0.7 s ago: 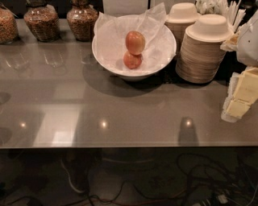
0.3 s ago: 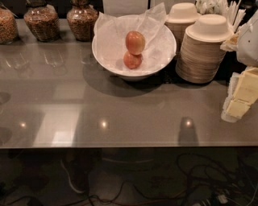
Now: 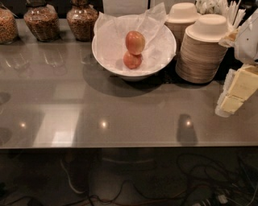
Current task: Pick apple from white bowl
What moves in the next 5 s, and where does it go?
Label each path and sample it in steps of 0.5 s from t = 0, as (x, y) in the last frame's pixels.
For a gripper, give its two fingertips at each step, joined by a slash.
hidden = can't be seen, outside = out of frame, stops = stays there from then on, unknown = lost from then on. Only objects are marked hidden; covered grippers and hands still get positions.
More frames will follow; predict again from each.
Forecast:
robot gripper with yellow fingers: (222, 114)/(220, 42) (198, 96)/(210, 30) (178, 78)/(196, 17) (162, 66)/(174, 19) (150, 60)/(161, 16) (143, 57)/(154, 13) (138, 56)/(147, 14) (135, 58)/(144, 17) (132, 61)/(141, 21) (130, 62)/(138, 25) (129, 60)/(137, 30)

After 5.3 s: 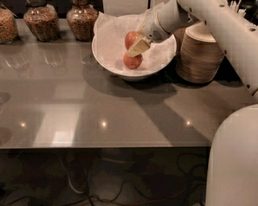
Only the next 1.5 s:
large red-yellow apple: (135, 43) (135, 43) (139, 42) (144, 39)
robot gripper with yellow fingers: (130, 54)/(135, 35) (130, 55)/(135, 35) (136, 55)/(140, 34) (141, 54)/(146, 31)

